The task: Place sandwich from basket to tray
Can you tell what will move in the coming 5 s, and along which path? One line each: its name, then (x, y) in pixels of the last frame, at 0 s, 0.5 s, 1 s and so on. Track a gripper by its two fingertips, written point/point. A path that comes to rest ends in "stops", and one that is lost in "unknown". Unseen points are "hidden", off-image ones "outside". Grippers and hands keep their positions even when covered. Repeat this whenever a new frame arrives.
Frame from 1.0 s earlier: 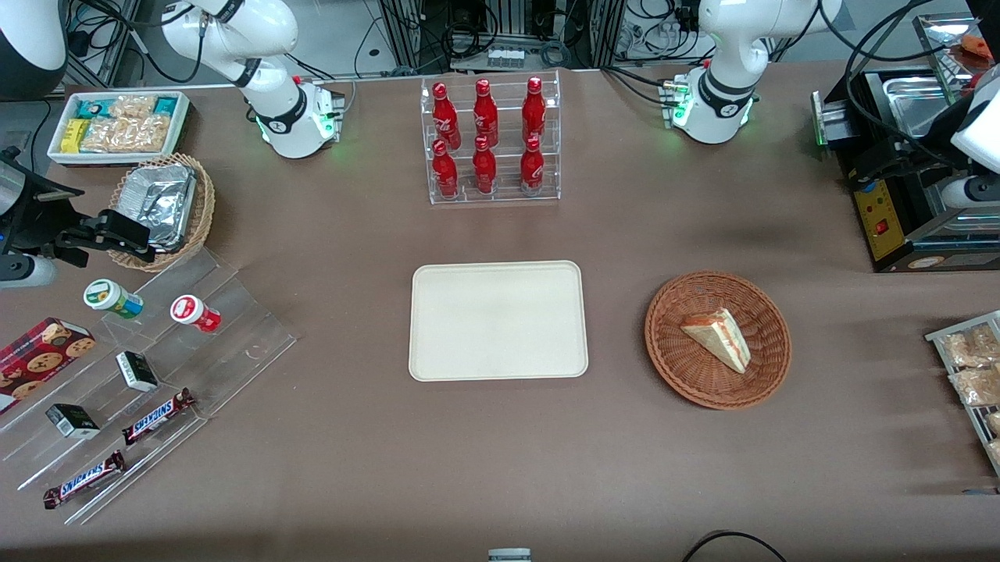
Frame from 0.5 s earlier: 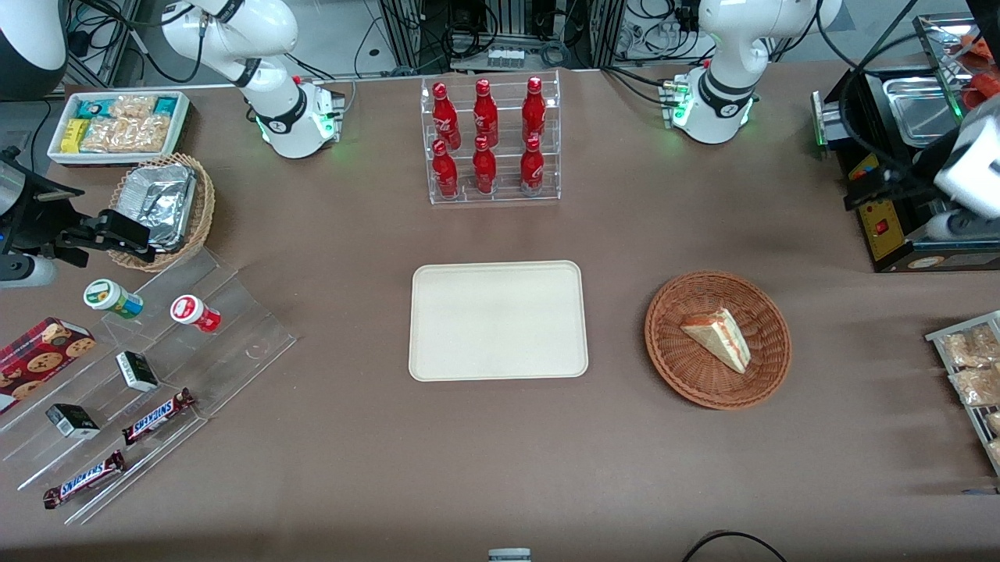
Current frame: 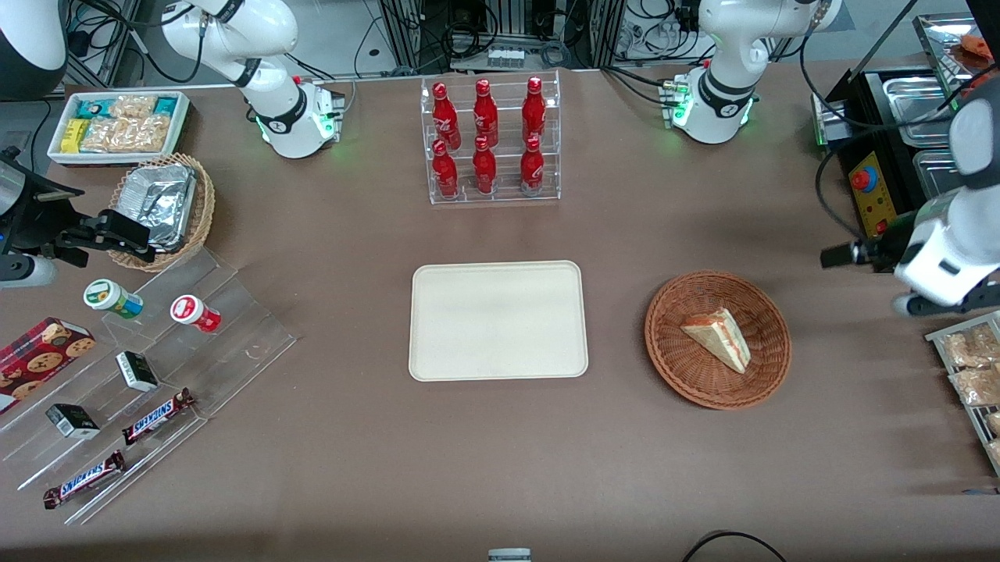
triangular sandwich: (720, 339) (720, 339) (720, 339) (720, 339) (720, 339) (700, 334) (666, 327) (632, 319) (584, 315) (531, 316) (511, 320)
gripper: (825, 261)/(881, 251) (781, 323)/(819, 295) (739, 338)/(766, 305) (718, 337)/(742, 306) (711, 340)/(735, 310) (711, 336)/(722, 322) (727, 315)/(735, 306) (643, 288)/(650, 284) (559, 291)/(566, 288) (523, 294)/(530, 293) (507, 300)/(513, 299)

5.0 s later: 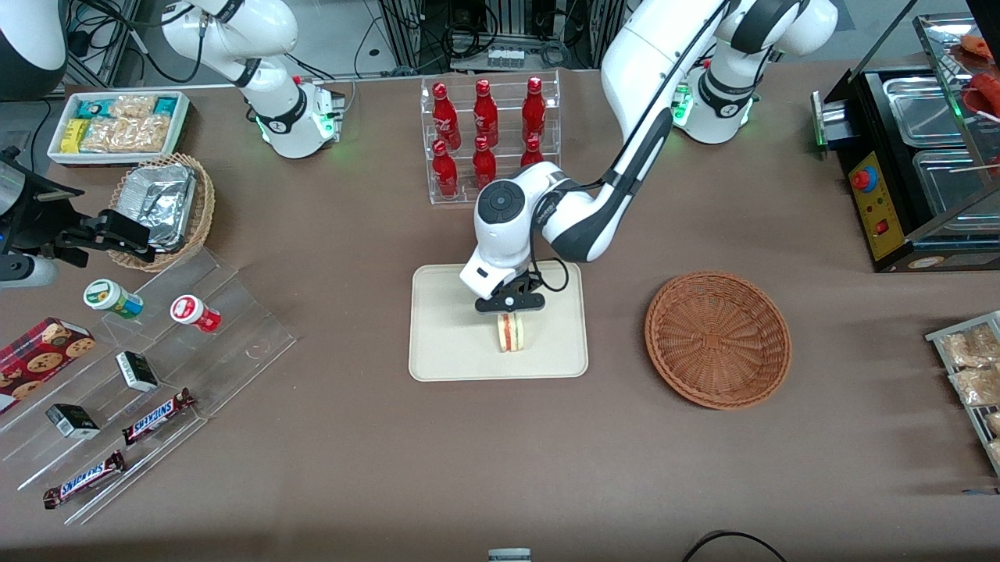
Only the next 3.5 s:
gripper: (507, 301)/(514, 300) (507, 303)/(518, 302) (494, 304)/(532, 300) (564, 277)/(614, 262) (698, 216)/(756, 197) (826, 180)/(891, 171) (863, 156)/(930, 154) (844, 160)/(911, 159)

